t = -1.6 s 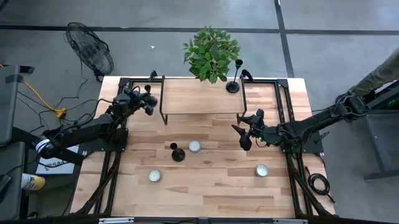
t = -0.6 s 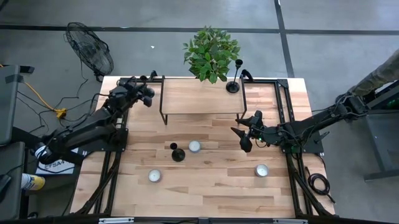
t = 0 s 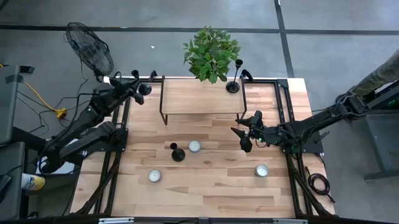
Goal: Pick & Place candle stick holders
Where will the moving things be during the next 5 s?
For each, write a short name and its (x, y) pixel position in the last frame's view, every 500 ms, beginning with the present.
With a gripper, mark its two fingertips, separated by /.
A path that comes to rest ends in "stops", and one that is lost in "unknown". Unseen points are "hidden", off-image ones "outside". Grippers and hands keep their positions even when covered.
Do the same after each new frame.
medium black candlestick holder: (142, 85) (145, 90) (149, 96) (157, 102) (168, 109) (182, 118) (187, 121) stops
robot's left gripper: (140, 79)/(141, 79) (139, 80)/(139, 80) (144, 89)/(144, 89) (150, 93)/(150, 93) (167, 103)/(167, 103) (183, 114)/(183, 115) (186, 116)/(186, 117) stops
robot's right gripper: (231, 128)/(235, 121) (231, 128)/(235, 121) (231, 128)/(235, 121) (230, 126)/(233, 119) (222, 126)/(226, 118) (212, 126)/(215, 117) (196, 124)/(200, 115) (188, 123)/(192, 114) (186, 124)/(189, 115) (183, 124)/(185, 115) (184, 123)/(185, 119)

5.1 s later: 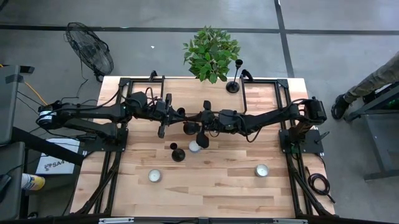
medium black candlestick holder: (188, 122) (188, 122) (188, 121) (190, 120) (198, 115) (205, 111) (214, 107) (224, 102) (227, 96) (228, 93) (226, 92)
robot's left gripper: (187, 118)/(187, 118) (187, 118)/(186, 119) (187, 117)/(186, 120) (187, 111)/(187, 119) (185, 108)/(185, 116) (180, 108)/(180, 115) (169, 105)/(171, 112) stops
robot's right gripper: (184, 122)/(185, 119) (185, 121)/(185, 121) (185, 120)/(185, 120) (186, 116)/(186, 116) (191, 109)/(191, 109) (204, 106)/(204, 106) (212, 104)/(212, 103) (224, 99)/(224, 99) (227, 91)/(227, 91) stops

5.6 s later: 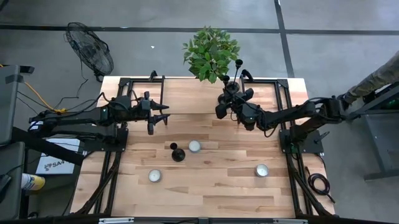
robot's left gripper: (169, 107)/(170, 114) (169, 107)/(170, 114) (169, 107)/(170, 114) (169, 107)/(170, 114) (169, 107)/(170, 114) (169, 108)/(170, 114) (169, 108)/(170, 115) (167, 123)/(166, 129) (169, 138)/(167, 144) (169, 140)/(167, 146) (176, 143)/(173, 151)
robot's right gripper: (224, 89)/(224, 89) (225, 88)/(225, 88) (224, 86)/(224, 86) (223, 87)/(223, 87) (223, 89)/(224, 88) (223, 91)/(225, 90) (229, 94)/(235, 91) (229, 110)/(236, 104) (228, 119)/(234, 112) (229, 122)/(235, 115) (229, 122)/(235, 116)

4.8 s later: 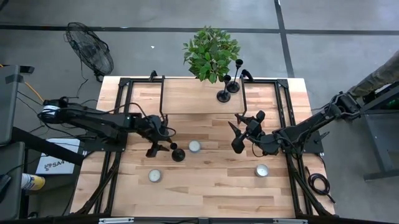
short black candlestick holder: (177, 153) (177, 153) (177, 153) (177, 153) (177, 153) (177, 153) (178, 152) (182, 146) (184, 144) stops
robot's left gripper: (173, 143)/(170, 151) (178, 145)/(174, 153) (179, 145)/(175, 154) (180, 146)/(175, 155) (180, 146)/(176, 154) (179, 149)/(177, 152) (179, 150)/(179, 150) (184, 143)/(184, 143) (185, 141)/(185, 142) stops
robot's right gripper: (229, 122)/(234, 116) (229, 123)/(235, 116) (229, 123)/(235, 116) (229, 123)/(235, 117) (229, 123)/(234, 117) (229, 123)/(234, 117) (229, 123)/(234, 117) (224, 132)/(228, 125) (211, 147)/(214, 139) (201, 147)/(203, 140) (186, 148)/(188, 140)

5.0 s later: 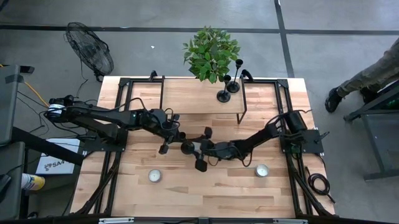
short black candlestick holder: (186, 144) (186, 144) (186, 144) (186, 144) (187, 142) (196, 134) (222, 119) (229, 107) (230, 102) stops
robot's left gripper: (187, 141)/(187, 142) (187, 141)/(187, 141) (187, 141)/(187, 142) (187, 141)/(187, 143) (188, 137)/(186, 143) (183, 131)/(182, 138) stops
robot's right gripper: (186, 148)/(188, 140) (184, 145)/(186, 138) (185, 144)/(185, 142) (185, 143)/(185, 143) (186, 141)/(186, 141) (192, 134)/(192, 134) (222, 118)/(222, 118) (230, 105)/(230, 105) (229, 98)/(229, 98) stops

